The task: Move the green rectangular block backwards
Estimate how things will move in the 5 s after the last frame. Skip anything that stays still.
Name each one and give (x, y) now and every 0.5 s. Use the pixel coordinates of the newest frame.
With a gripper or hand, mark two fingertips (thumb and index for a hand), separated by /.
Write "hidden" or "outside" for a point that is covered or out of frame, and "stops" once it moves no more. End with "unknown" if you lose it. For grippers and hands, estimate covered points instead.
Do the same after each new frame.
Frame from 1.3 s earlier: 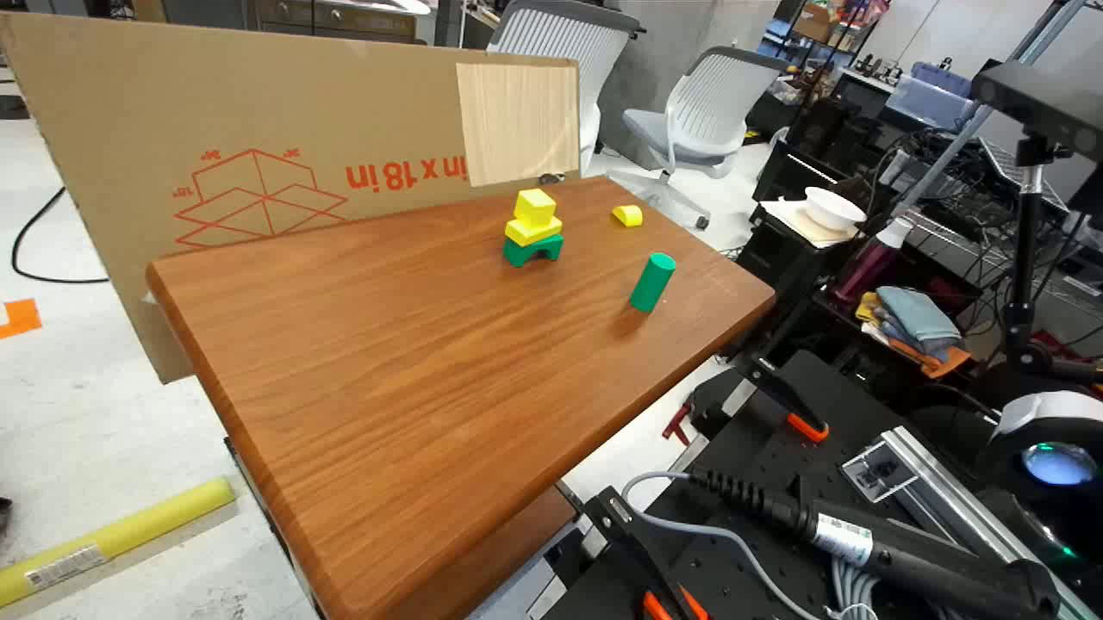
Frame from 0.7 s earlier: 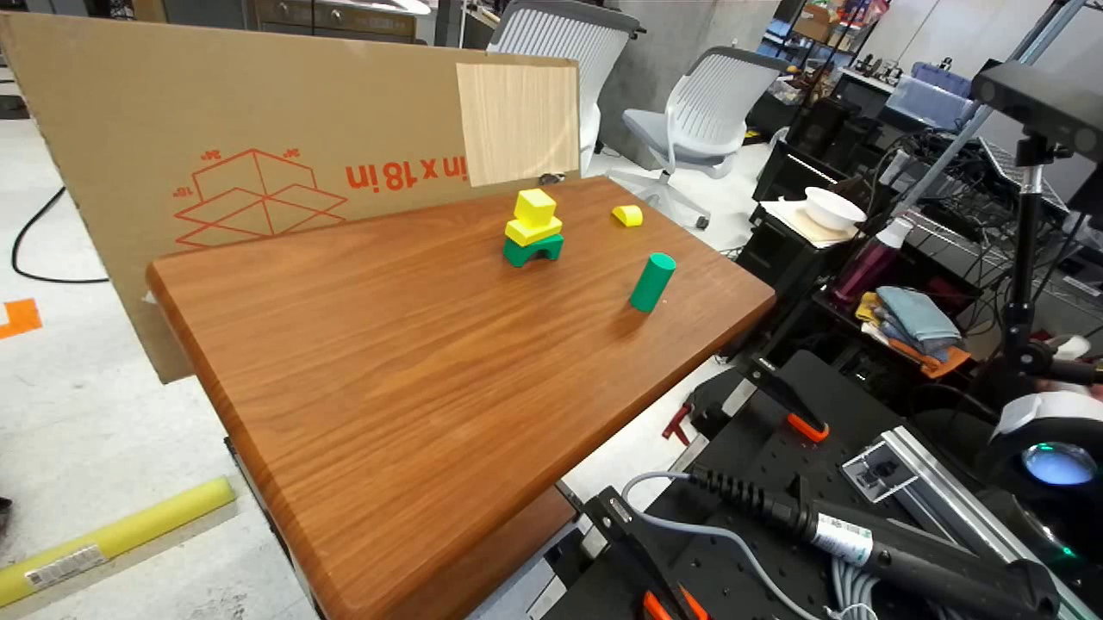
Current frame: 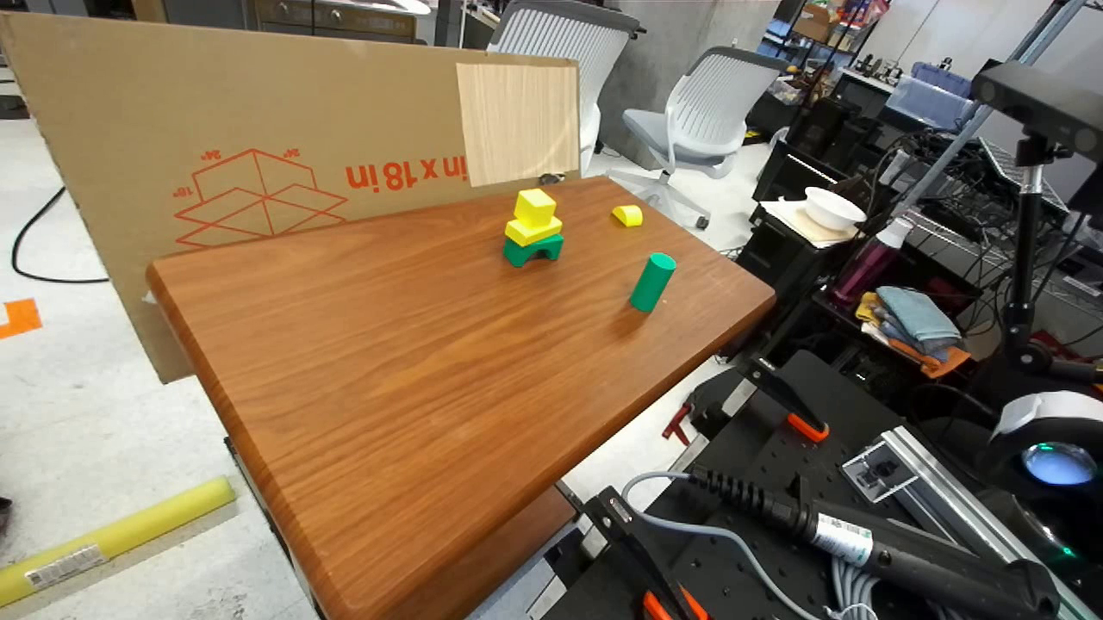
green cylindrical block: (651, 282) (651, 282) (651, 282) (651, 282) (651, 282) (651, 282) (651, 282) (647, 277) (642, 262) (636, 235) (629, 218)
human hand: outside outside outside outside (1069, 293)/(1039, 303) (1069, 297)/(1038, 308) (1069, 298)/(1037, 310) (1071, 288)/(1041, 300) (1058, 273)/(1026, 288) (1023, 253)/(990, 274) (996, 248)/(963, 266)
gripper: (1095, 211)/outside (1080, 211)/(1095, 228) (918, 209)/(882, 214) (774, 219)/(721, 227) (709, 240)/(657, 252) (690, 258)/(637, 272) (663, 281)/(629, 291) (653, 287)/(633, 293) (649, 270)/(628, 275) (642, 241)/(620, 245) (635, 221)/(613, 225)

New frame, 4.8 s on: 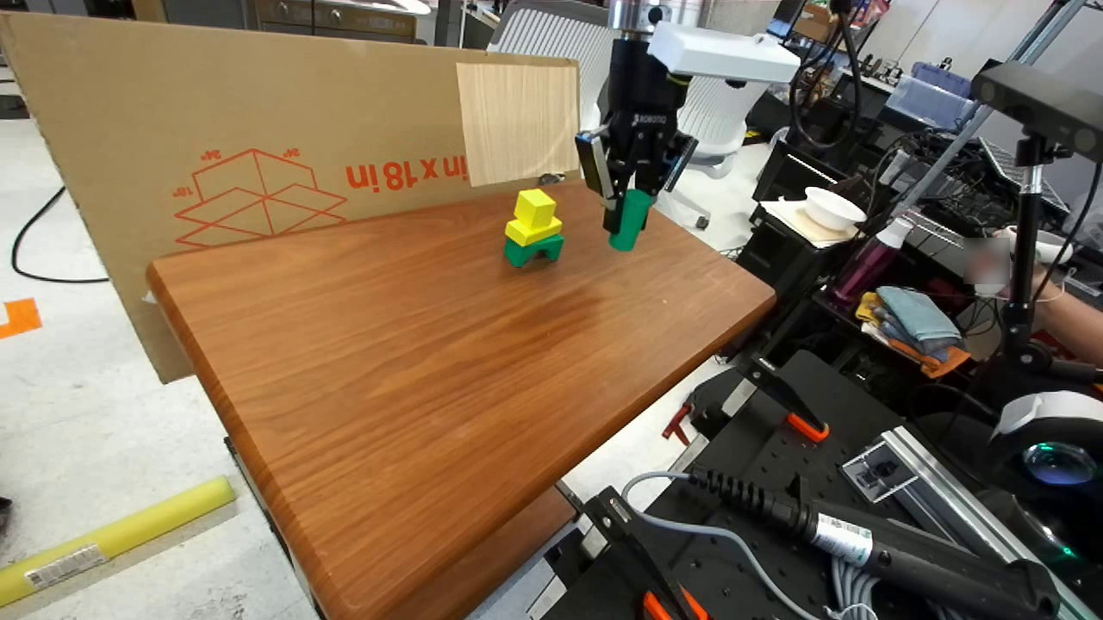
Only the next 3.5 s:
green cylindrical block: (631, 220) (625, 215) (618, 213) (610, 209) stops
human hand: (1003, 243)/(970, 263) (985, 255)/(952, 270) (974, 255)/(943, 268) (978, 257)/(944, 273) (992, 235)/(963, 266) (1056, 227)/(1036, 257) outside outside
gripper: (636, 228)/(614, 231) (632, 224)/(611, 227) (625, 219)/(604, 222) (617, 216)/(596, 219) (624, 215)/(586, 221) (638, 195)/(581, 203) (695, 191)/(644, 200) (732, 212)/(690, 230)

